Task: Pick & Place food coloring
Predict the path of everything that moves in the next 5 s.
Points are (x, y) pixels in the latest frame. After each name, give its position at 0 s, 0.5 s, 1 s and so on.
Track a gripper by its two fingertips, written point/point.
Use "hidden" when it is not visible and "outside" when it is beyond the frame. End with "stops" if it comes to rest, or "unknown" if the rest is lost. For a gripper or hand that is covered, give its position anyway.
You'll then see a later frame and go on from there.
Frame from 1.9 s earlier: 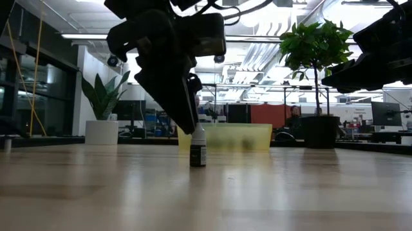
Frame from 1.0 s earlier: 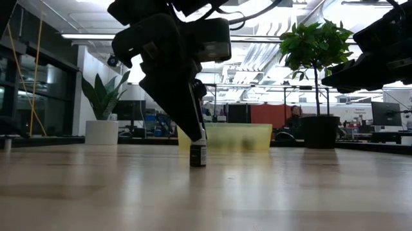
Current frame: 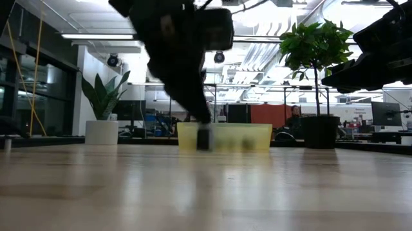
dark food coloring bottle with white cap: (204, 130) (223, 65) (221, 56) (229, 74) (241, 100) (242, 118) (239, 131) (239, 137) stops
robot's left gripper: (205, 127)/(205, 125) (221, 55)/(223, 52) (217, 42)/(219, 40) (232, 72)/(234, 71) (246, 96)/(248, 96) (241, 115)/(243, 115) (239, 129)/(241, 129) (238, 131)/(241, 131) (235, 131)/(242, 131) (239, 119)/(245, 120) (249, 70)/(255, 70)

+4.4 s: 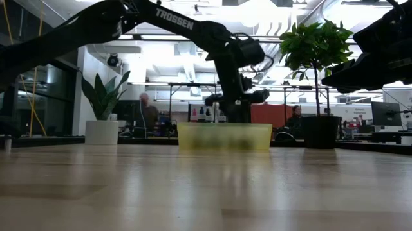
robot's left gripper: (238, 126)/(245, 126) (246, 81)/(252, 81) (231, 37)/(236, 36) outside outside outside outside outside outside outside outside

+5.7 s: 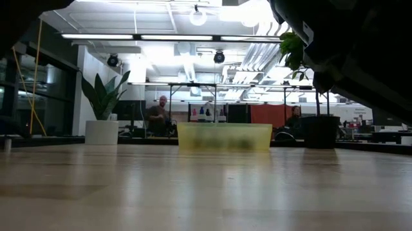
dark food coloring bottle with white cap: hidden hidden (309, 35) (237, 55) (233, 89) (235, 114) (231, 127) (232, 131) (234, 135) stops
robot's left gripper: outside outside (294, 10)/(299, 4) (237, 51)/(240, 50) (233, 89)/(235, 89) (237, 113)/(240, 113) (231, 120)/(234, 120) (230, 128)/(234, 128) (232, 129)/(235, 129) (233, 131)/(241, 131) (236, 125)/(244, 125)

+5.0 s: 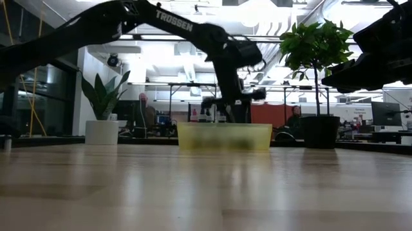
robot's left gripper: (236, 125)/(244, 125) (260, 64)/(267, 60) outside outside (140, 31)/(140, 31) (119, 39)/(119, 39) (113, 41)/(113, 41) (104, 58)/(104, 58) stops

